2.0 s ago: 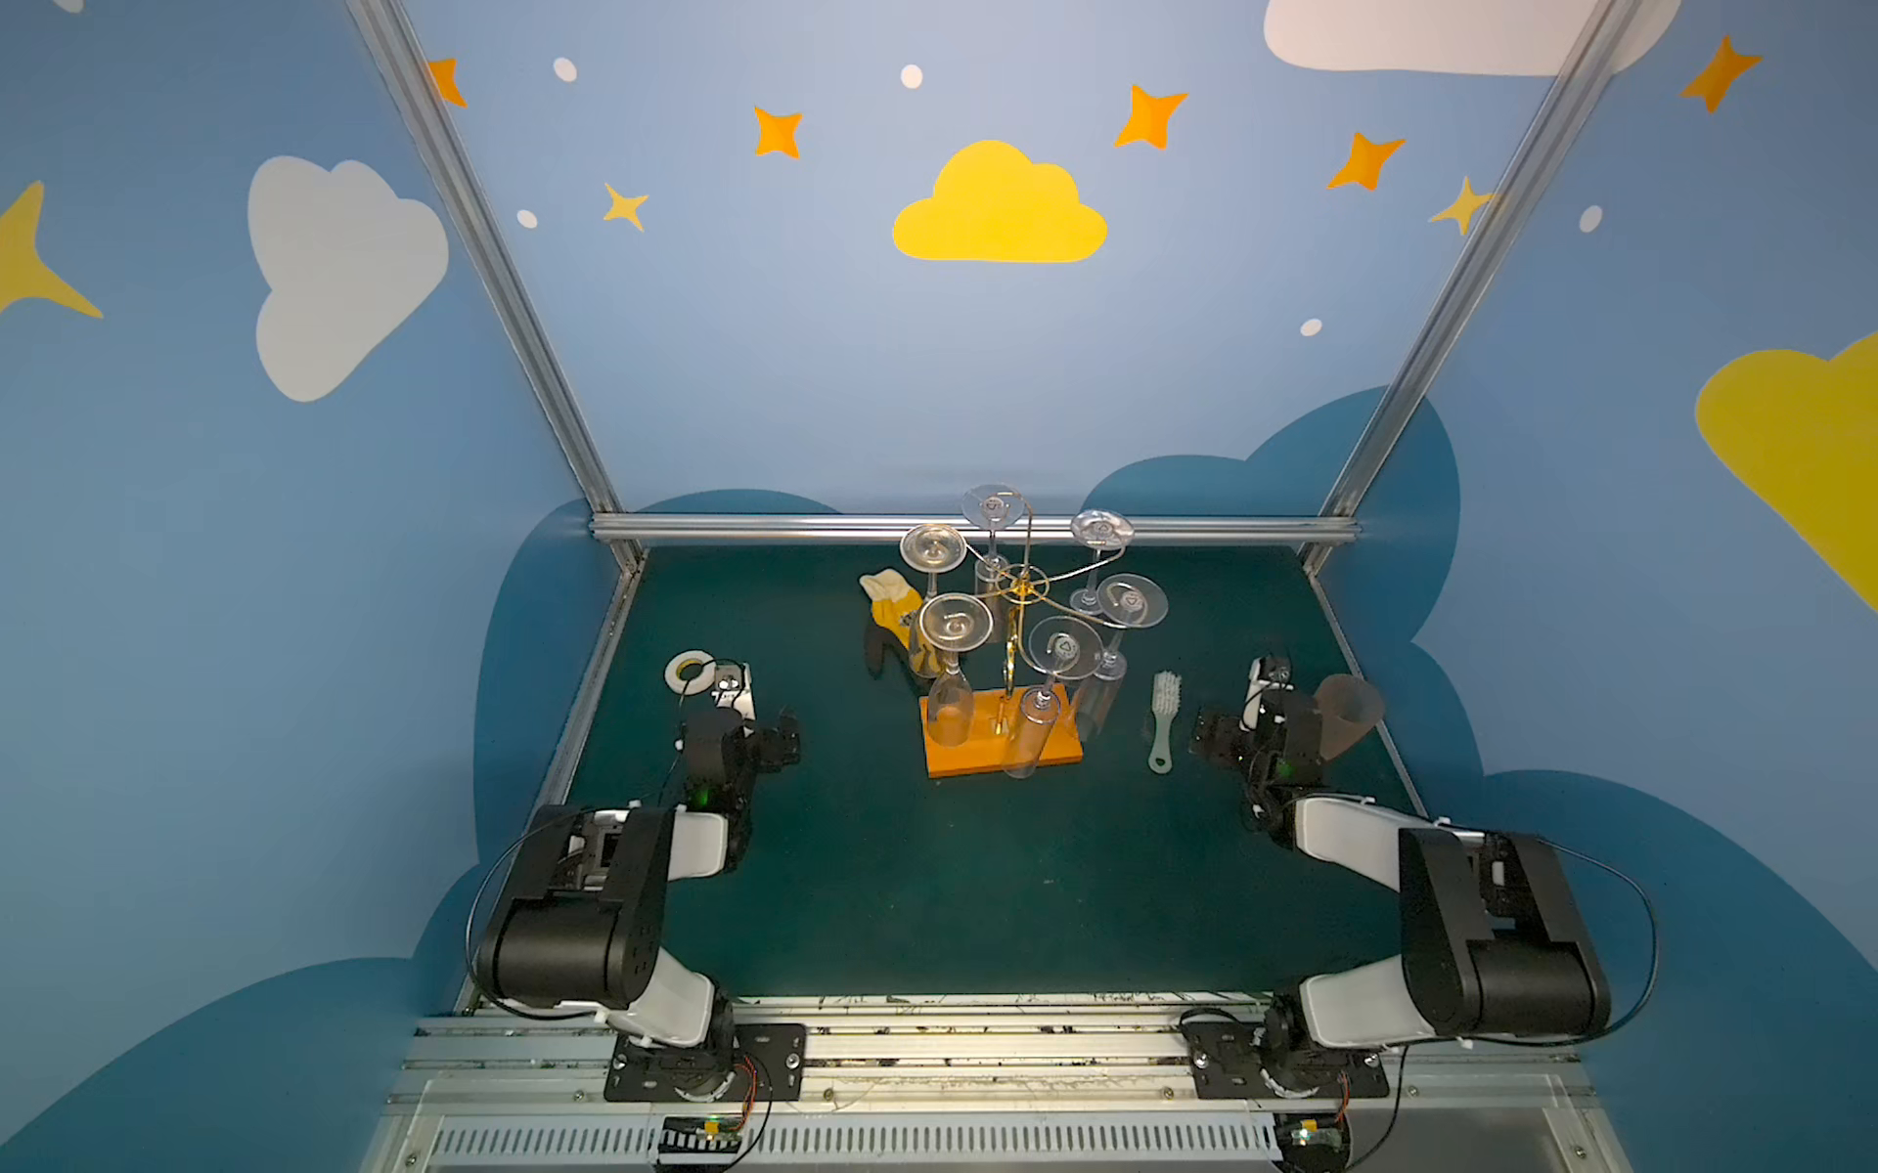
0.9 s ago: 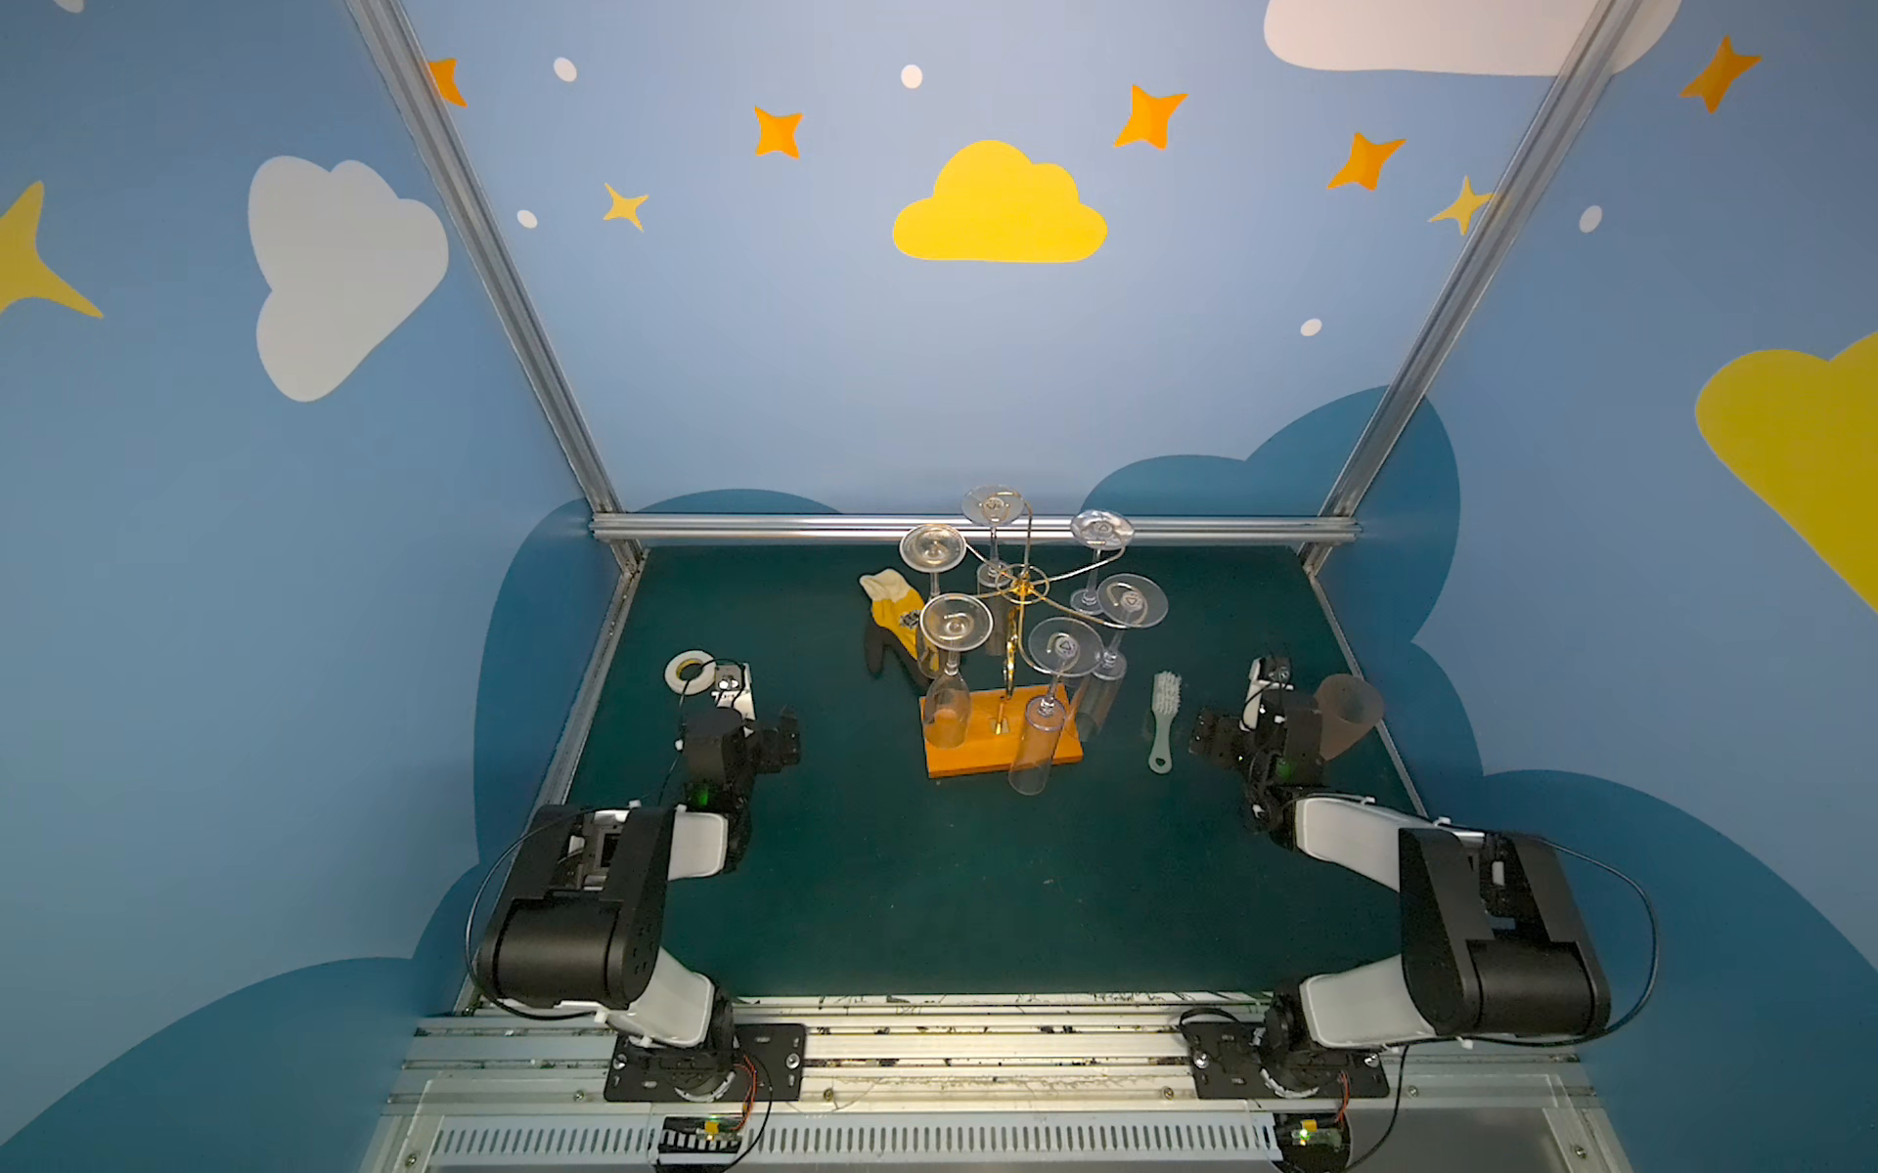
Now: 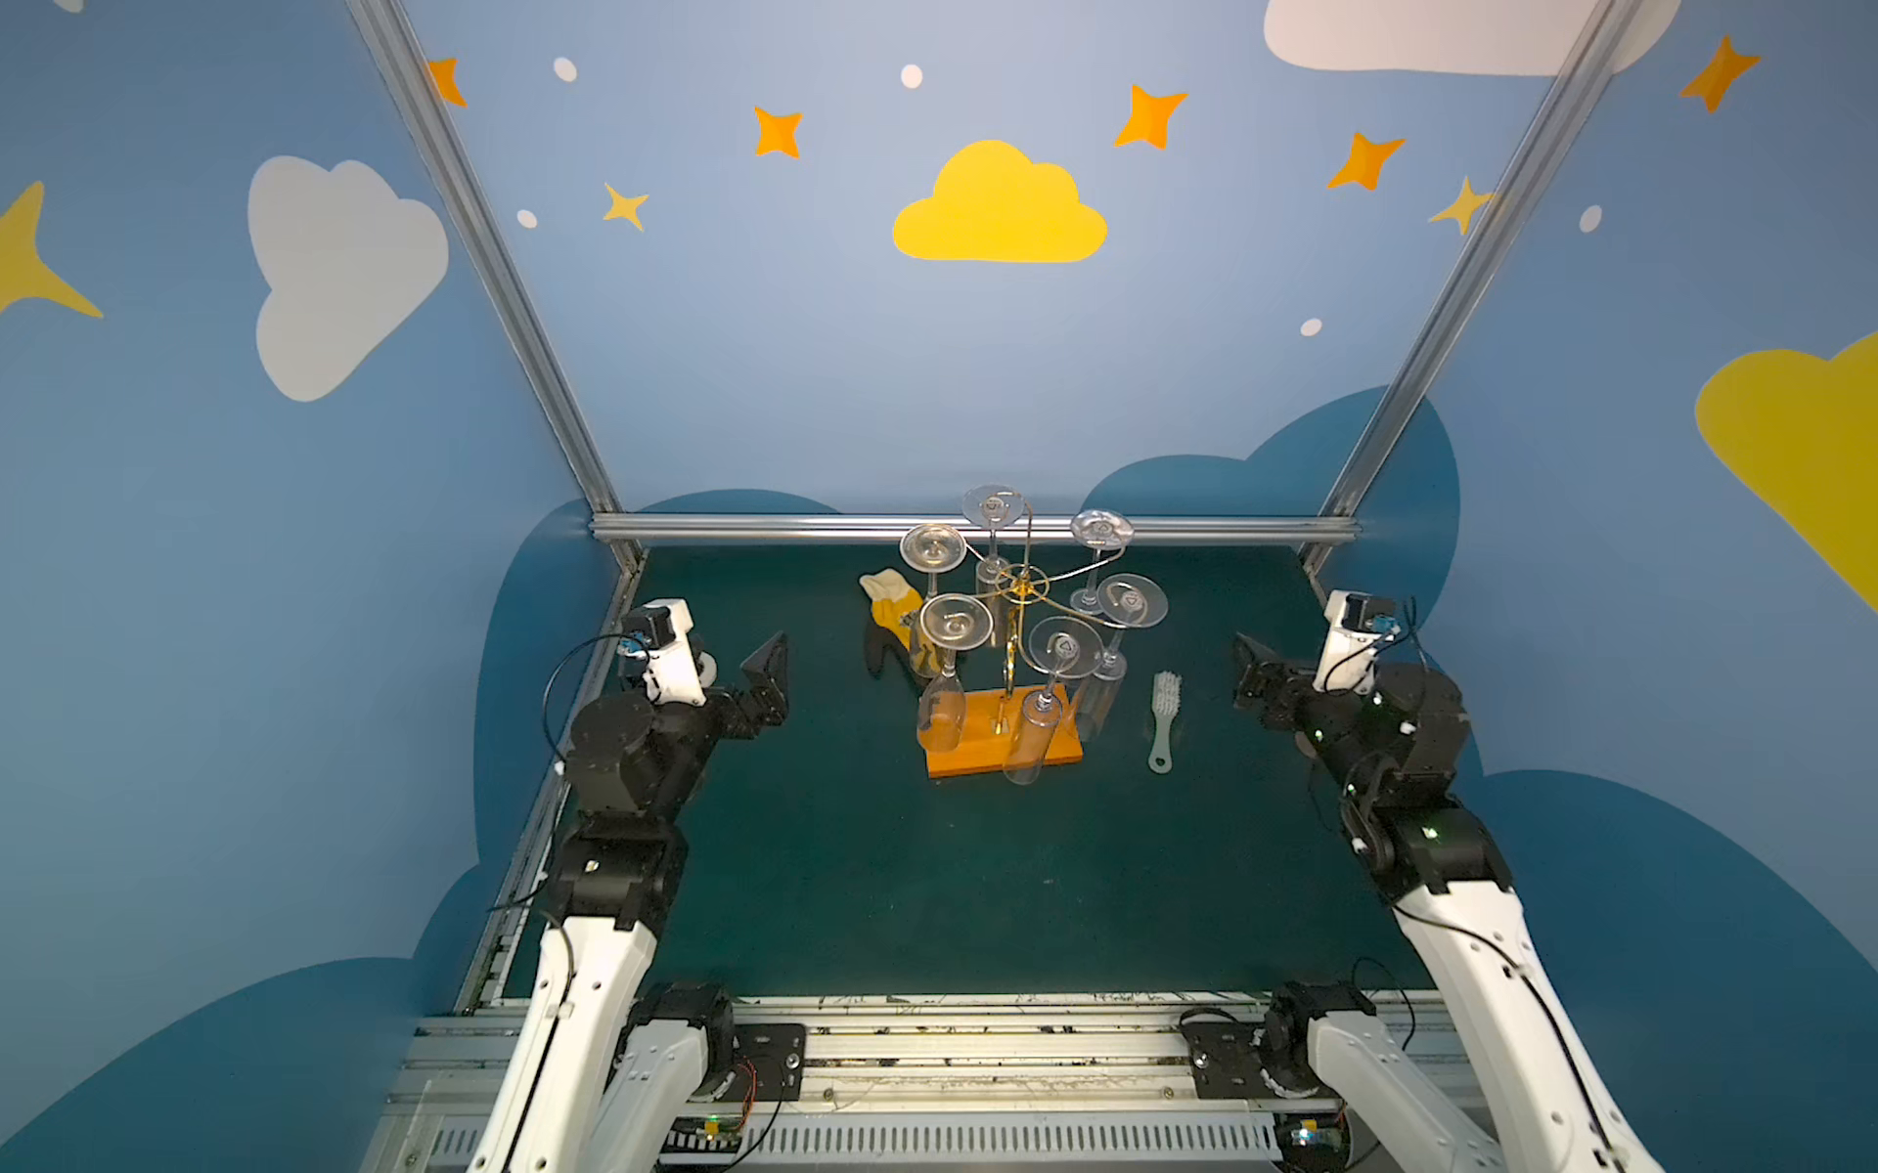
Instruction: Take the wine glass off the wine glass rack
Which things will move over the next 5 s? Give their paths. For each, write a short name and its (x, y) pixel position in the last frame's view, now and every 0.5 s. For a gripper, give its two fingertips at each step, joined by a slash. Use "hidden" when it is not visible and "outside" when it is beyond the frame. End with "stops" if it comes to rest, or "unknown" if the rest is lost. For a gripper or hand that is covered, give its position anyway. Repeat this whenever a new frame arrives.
clear tulip-shaped wine glass: (948, 672) (951, 672) (949, 672) (948, 672) (950, 669) (946, 669) (942, 660) (939, 642) (936, 630) (971, 630) (995, 648)
left gripper: (684, 642)/(784, 630) (872, 689)/(901, 680) (894, 659)/(917, 647) (916, 629)/(934, 614) (929, 637)/(944, 623) (928, 637)/(940, 627) (927, 633)/(936, 628) (919, 619)/(927, 613) (919, 610)/(927, 601) (954, 610)/(960, 601) (971, 628)/(977, 622)
right gripper: (1235, 633)/(1315, 642) (1188, 674)/(1212, 672) stops

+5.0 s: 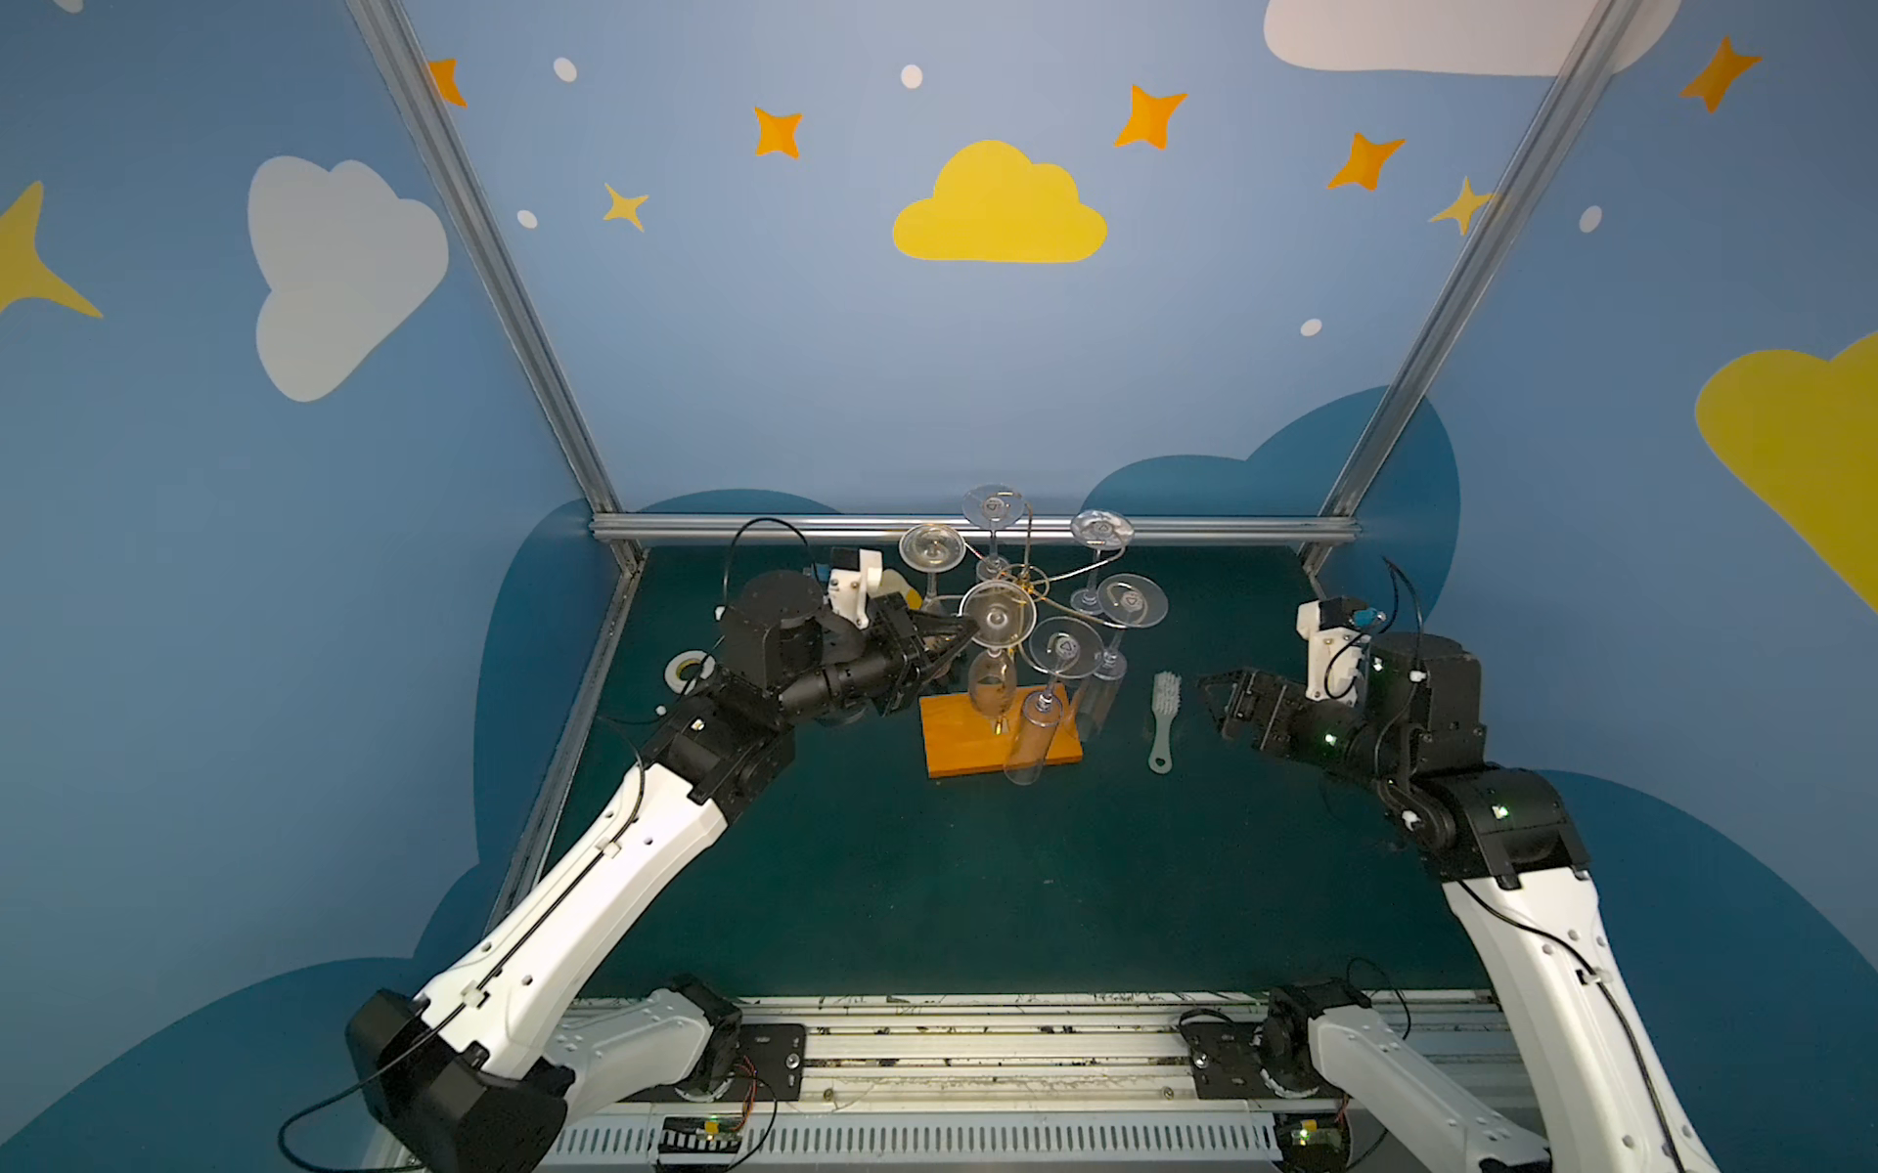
clear tulip-shaped wine glass: (995, 648) (921, 699) (848, 665) (887, 578) (994, 536) (1079, 532) (1109, 538) (1121, 544) (1111, 545) (1117, 551) (1132, 565)
left gripper: (971, 628)/(977, 622) (900, 694)/(906, 688) (844, 676)/(845, 670) (888, 622)/(883, 618) (972, 639)/(969, 643) (1051, 658)/(1050, 666) (1080, 663)/(1080, 672) (1089, 667)/(1089, 676) (1081, 666)/(1083, 684) (1020, 609)/(1096, 697) (974, 604)/(1059, 692)
right gripper: (1197, 680)/(1218, 674) (1202, 675)/(1223, 670) (1201, 653)/(1224, 650) (1195, 610)/(1218, 606) (1170, 563)/(1188, 555) (1121, 581)/(1134, 570) (1093, 613)/(1105, 599) (1086, 622)/(1096, 607) (1079, 624)/(1088, 611) (1088, 627)/(1094, 618) (1102, 641)/(1108, 632)

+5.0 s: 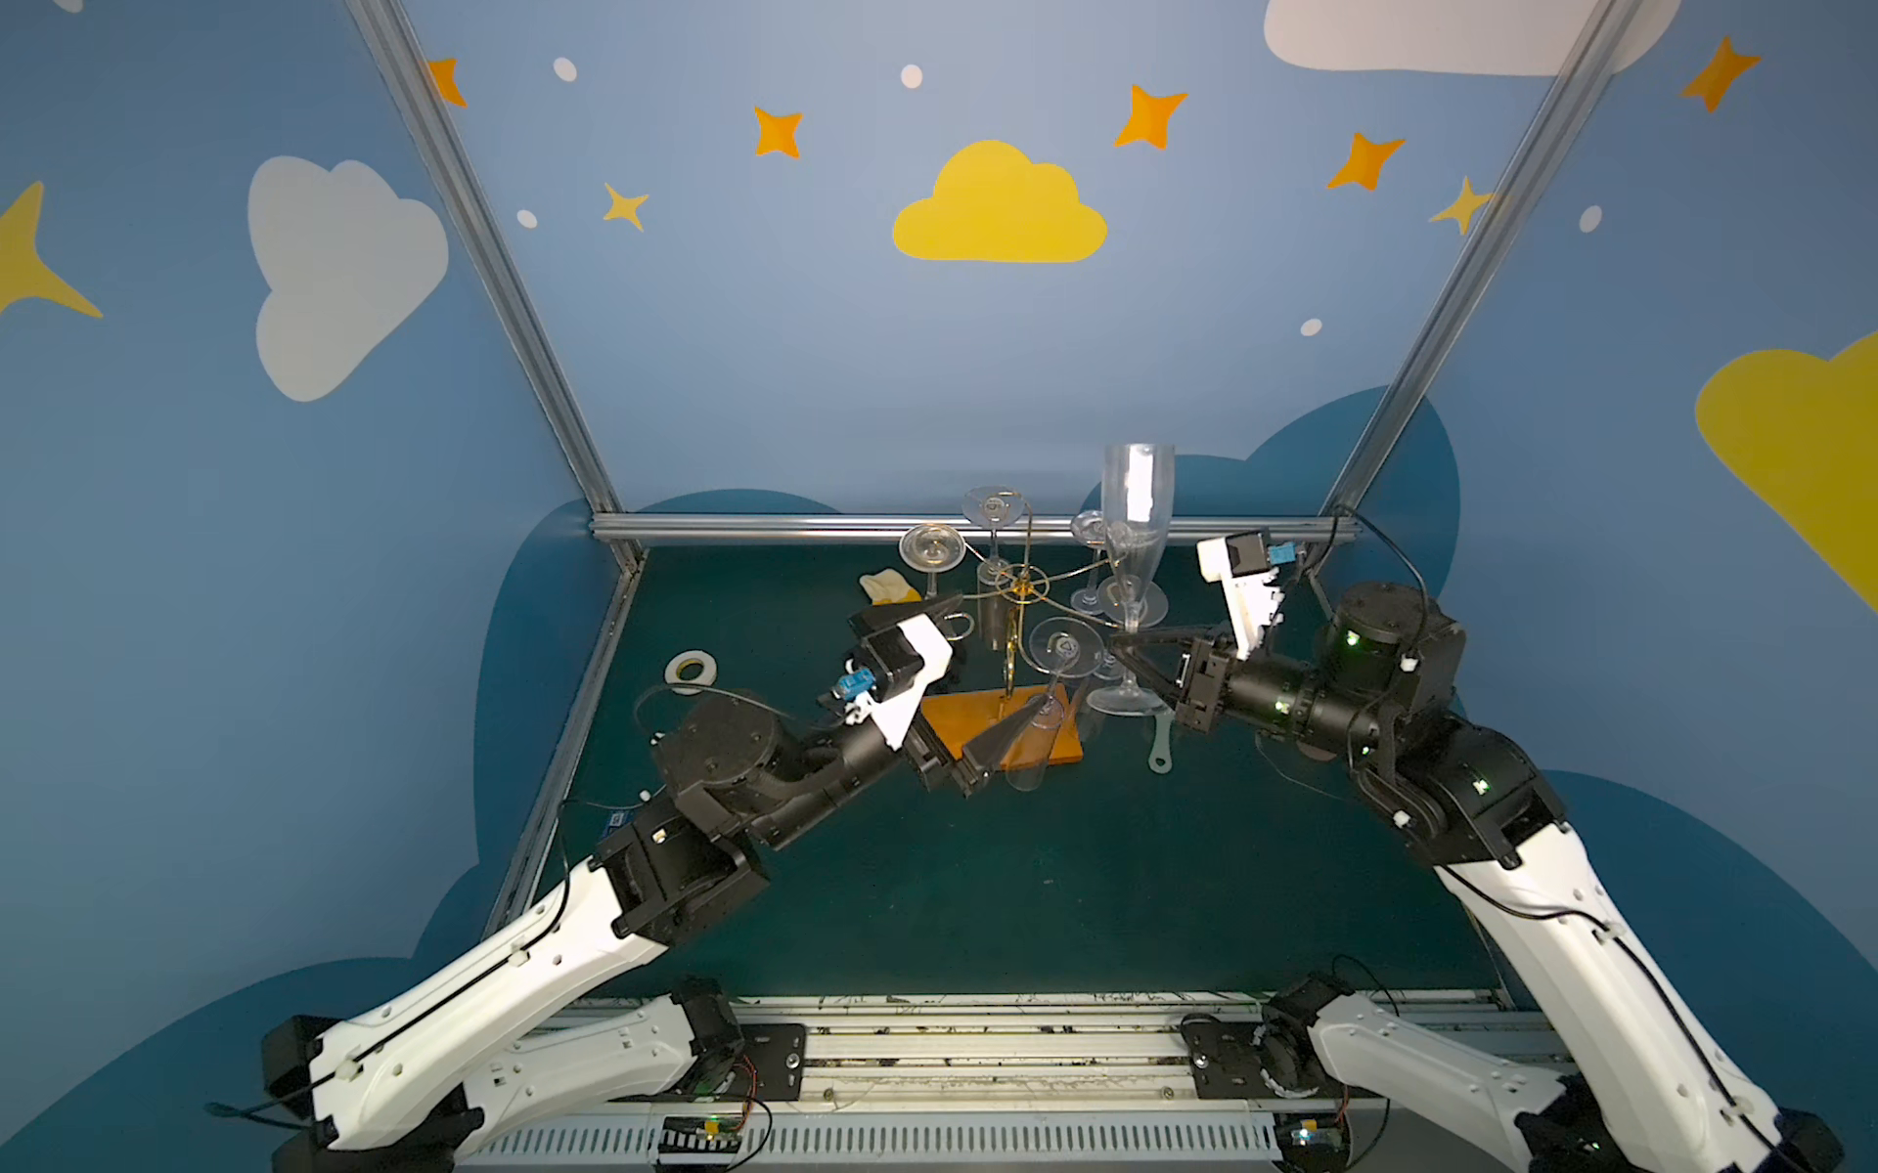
clear tulip-shaped wine glass: (1133, 566) (1086, 601) (1053, 622) (1030, 625) (1004, 653) (989, 666) (980, 675) (931, 702) (864, 733) (823, 740) (819, 726)
left gripper: (971, 604)/(1056, 692) (921, 578)/(1006, 633) (943, 579)/(994, 618) (971, 586)/(1012, 616) (983, 581)/(1015, 595) (983, 581)/(1012, 596) (974, 587)/(1007, 602) (921, 621)/(960, 632) (850, 667)/(902, 675) (796, 683)/(859, 688) (789, 679)/(853, 679)
right gripper: (1103, 642)/(1109, 633) (1065, 686)/(1074, 674) (1043, 697)/(1052, 688) (1030, 710)/(1039, 698) (1004, 728)/(1013, 717) (991, 737)/(1001, 724) (1001, 742)/(1024, 710) (1086, 717)/(1147, 659) (1131, 699)/(1205, 659) (1131, 705)/(1208, 668) (1163, 710)/(1243, 679)

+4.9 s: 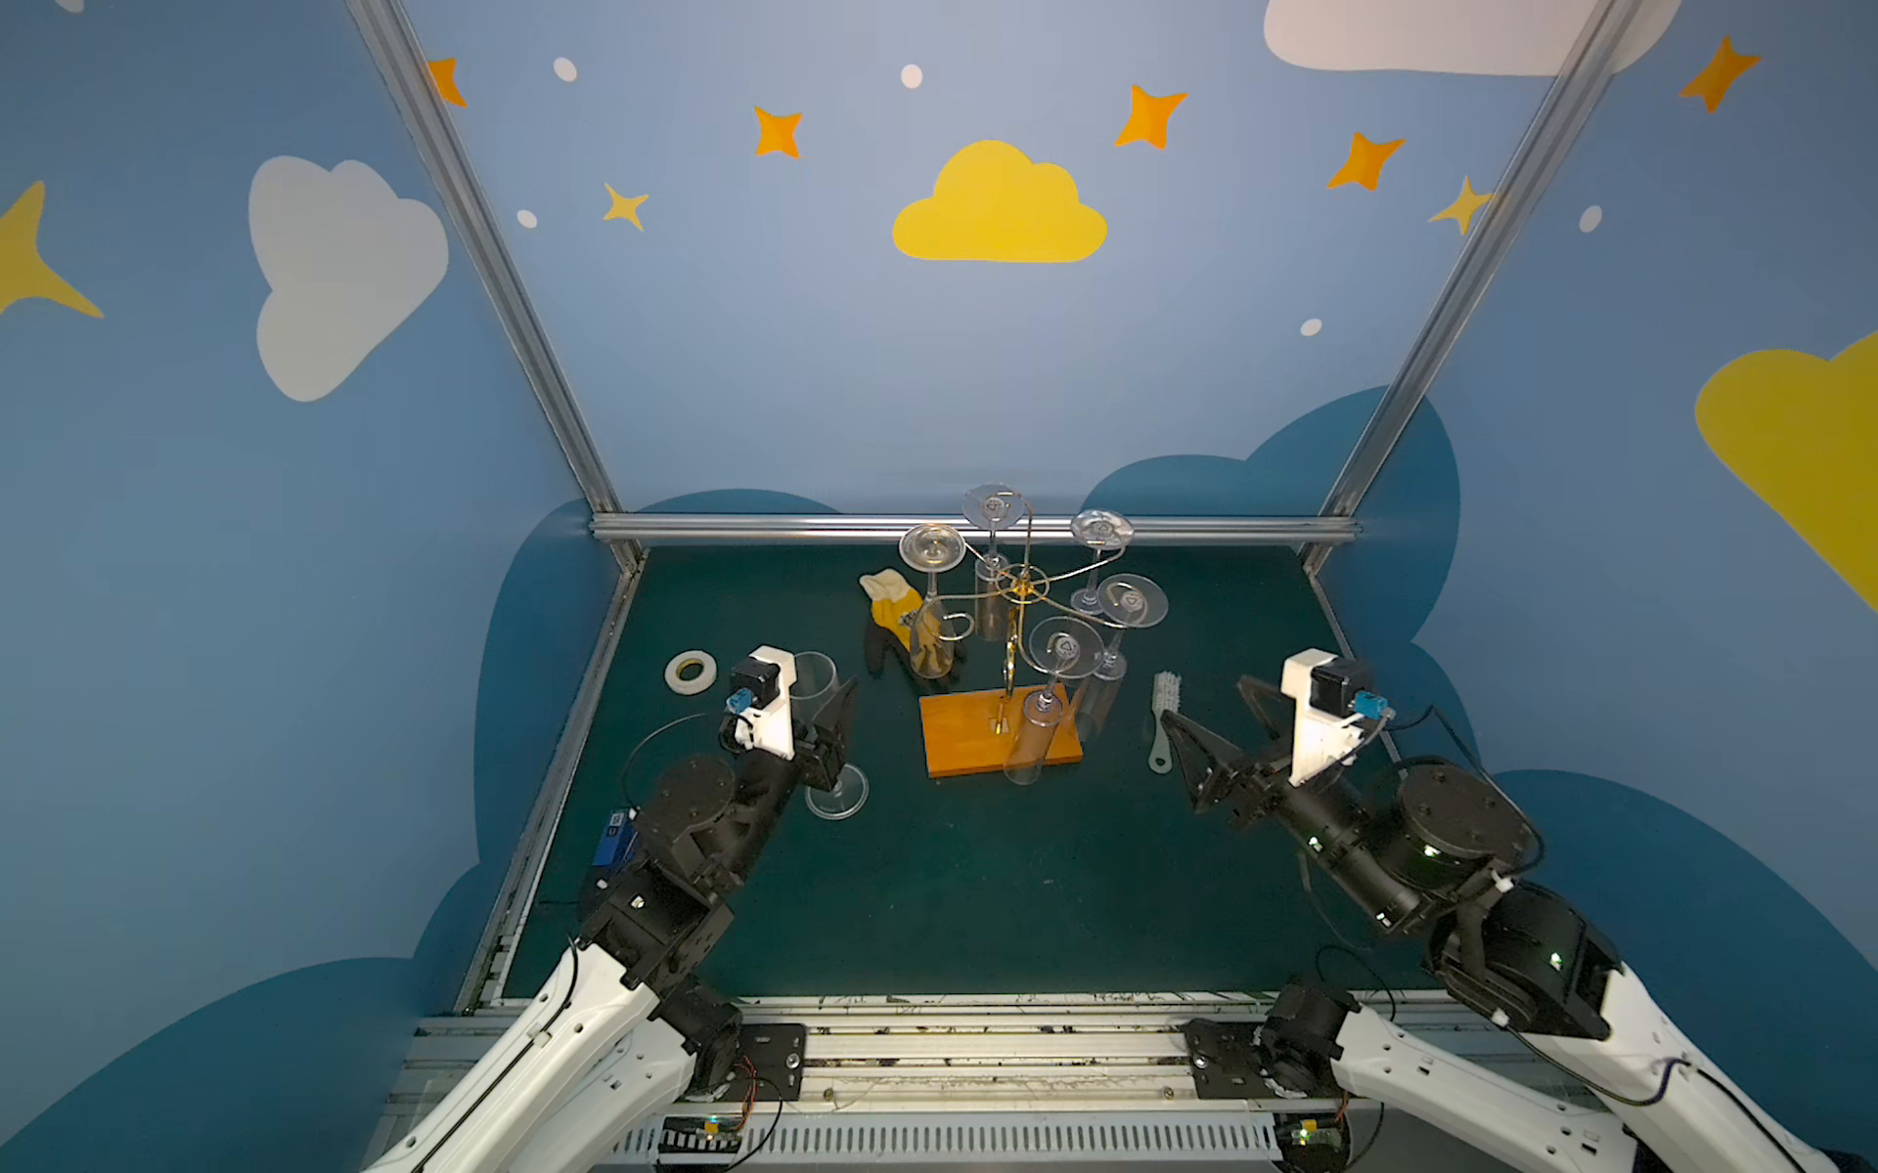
clear tulip-shaped wine glass: (819, 730) (819, 710) (820, 684) (823, 661) (827, 655) (832, 648) stops
left gripper: (789, 683)/(854, 683) (789, 663)/(848, 660) (789, 642)/(846, 640) (789, 624)/(847, 624) (785, 621)/(858, 623) (781, 618)/(869, 622) (772, 614)/(873, 620) (742, 604)/(848, 610) (700, 628)/(804, 626) (682, 654)/(786, 650) (687, 670)/(791, 664)
right gripper: (1159, 710)/(1238, 677) (1177, 710)/(1262, 683) (1173, 708)/(1257, 680) (1173, 707)/(1255, 677) (1181, 706)/(1266, 677) (1190, 705)/(1277, 677) (1200, 705)/(1288, 678) (1215, 710)/(1303, 683) (1198, 701)/(1286, 676) (1165, 691)/(1249, 664) (1134, 677)/(1209, 655)

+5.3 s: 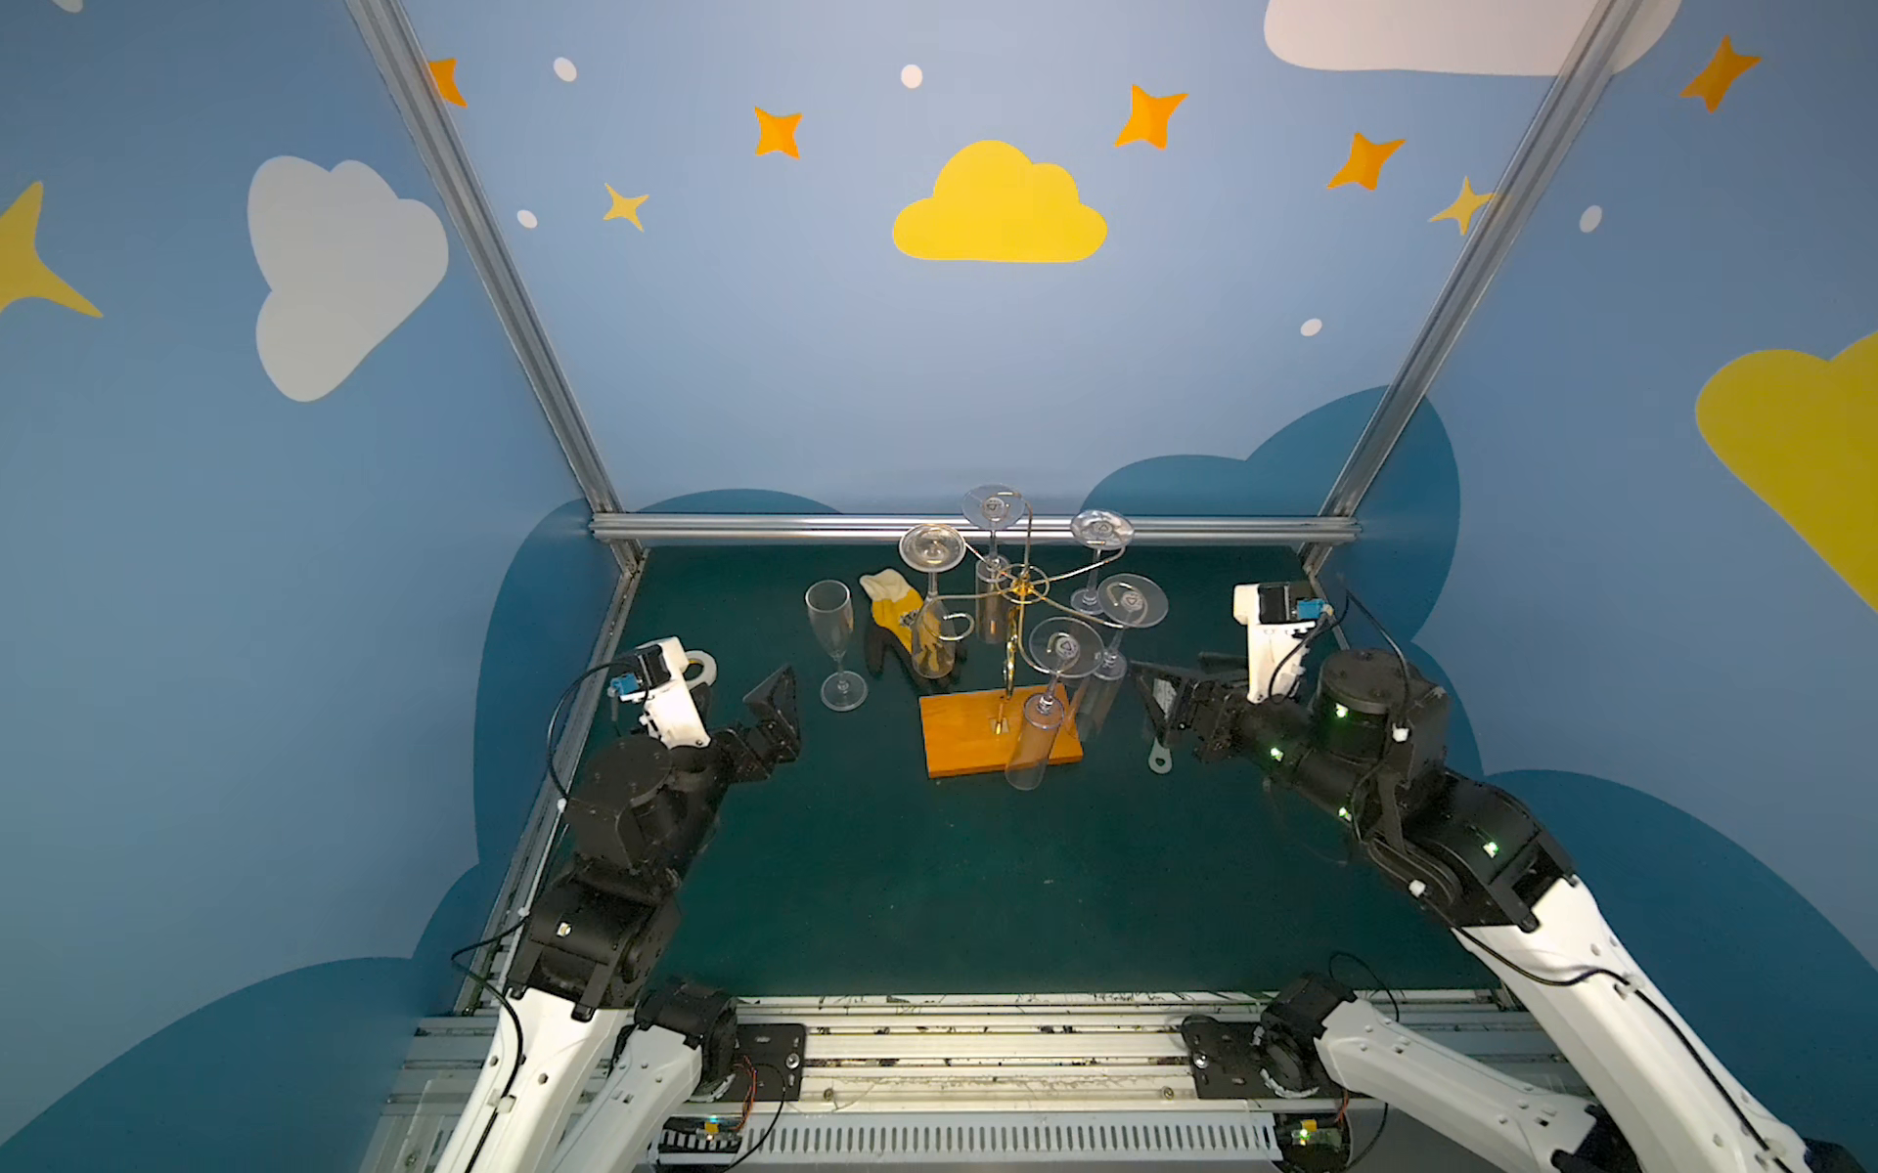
right gripper: (1127, 669)/(1197, 654) (1118, 658)/(1164, 645) (1108, 649)/(1132, 635) (1098, 643)/(1107, 628) (1090, 645)/(1098, 630) (1089, 645)/(1095, 635) (1084, 638)/(1090, 629) (1085, 636)/(1091, 628) (1089, 636)/(1095, 629) (1094, 636)/(1099, 630) (1078, 644)/(1084, 638)

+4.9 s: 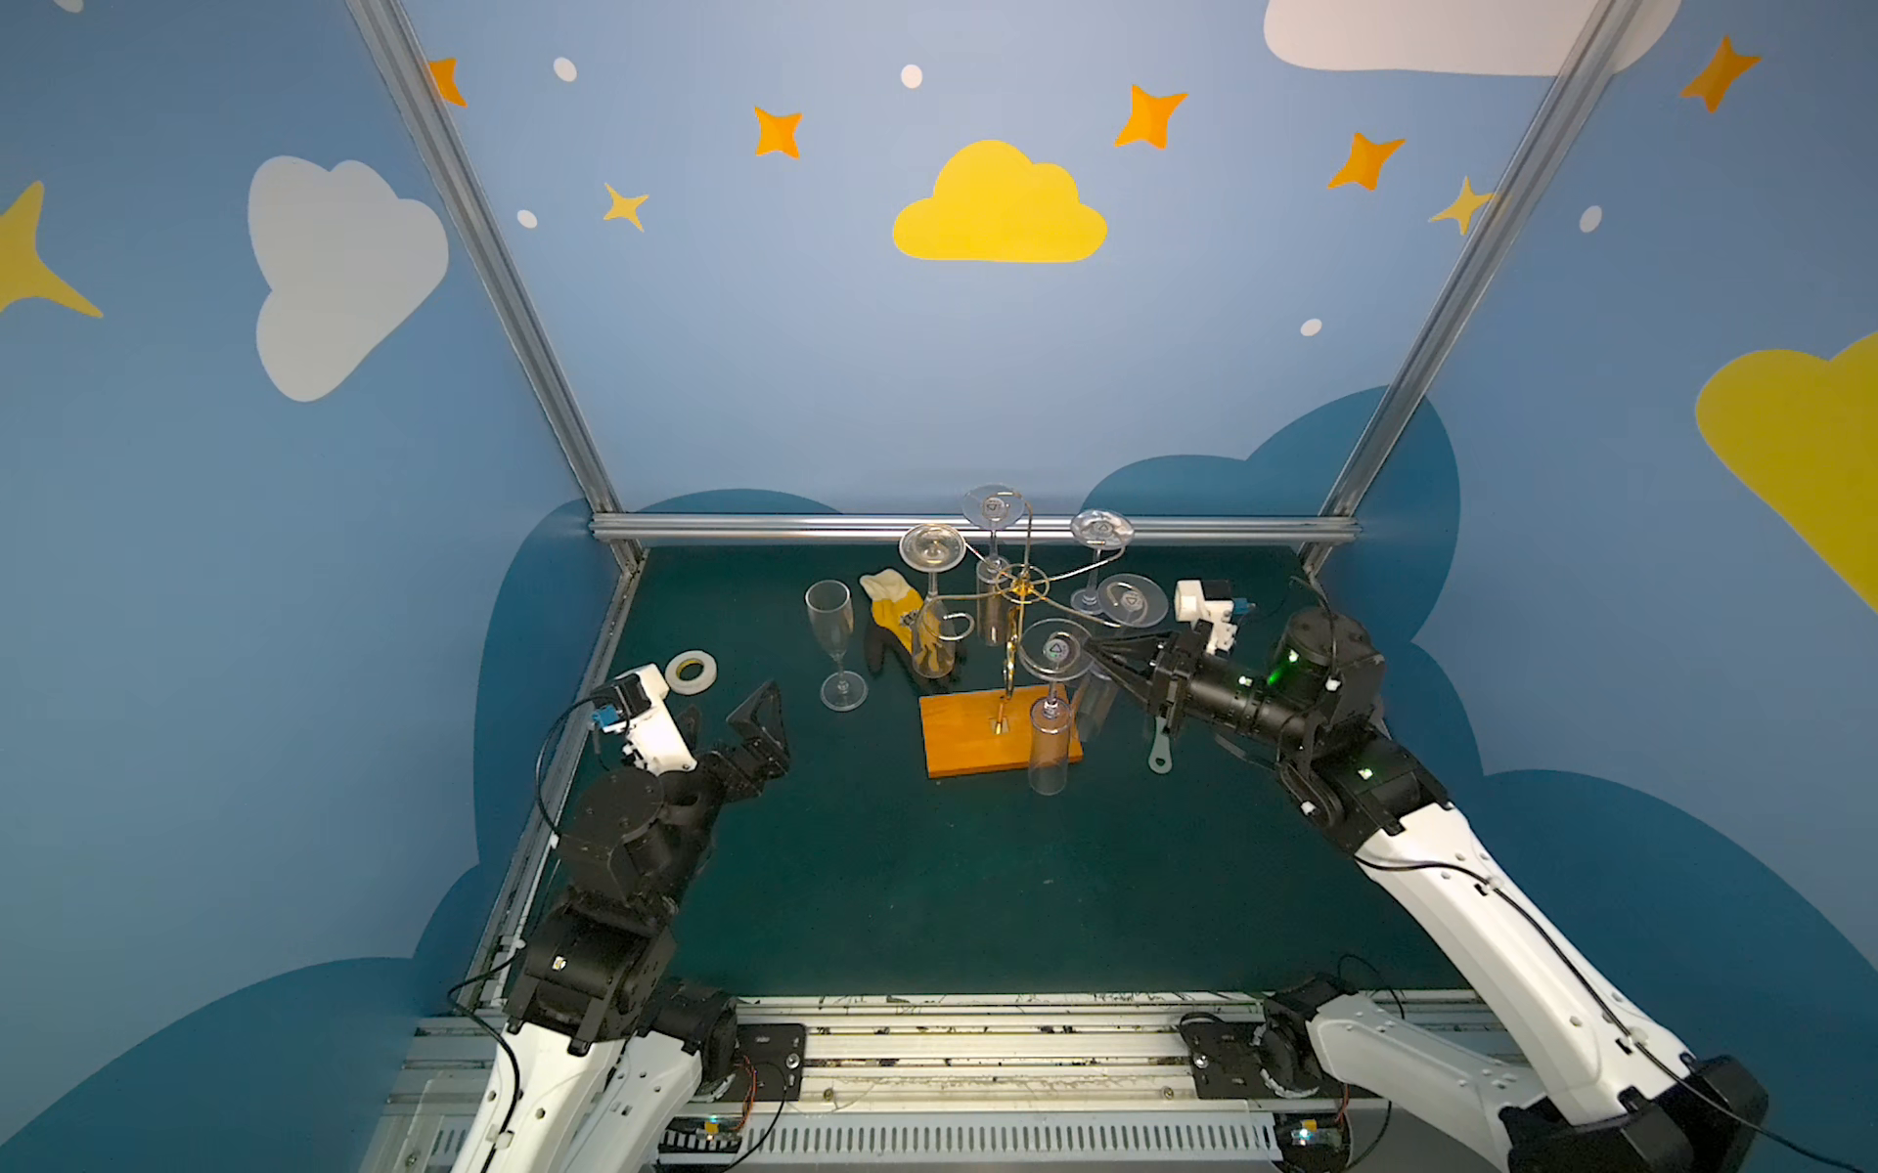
clear straight-sided wine glass: (1051, 707) (1039, 695) (1051, 674) (1083, 671) (1133, 701) (1161, 667) (1168, 601) (1183, 560) (1136, 551) (1063, 558) (1030, 563)
left gripper: (672, 698)/(772, 680) (674, 698)/(773, 680) (675, 698)/(776, 682) (675, 698)/(777, 682) (678, 692)/(776, 674) (701, 672)/(791, 653) (734, 648)/(813, 628) (807, 601)/(851, 610) (904, 572)/(921, 581) (980, 603)/(994, 612) (1015, 622)/(1027, 633)
right gripper: (1083, 645)/(1089, 639) (1065, 633)/(1071, 628) (1077, 615)/(1083, 609) (1117, 616)/(1123, 610) (1175, 654)/(1181, 648) (1201, 641)/(1206, 636) (1206, 601)/(1212, 595) (1212, 601)/(1215, 592) (1177, 657)/(1180, 648) (1103, 688)/(1103, 679) (1068, 707)/(1068, 698)

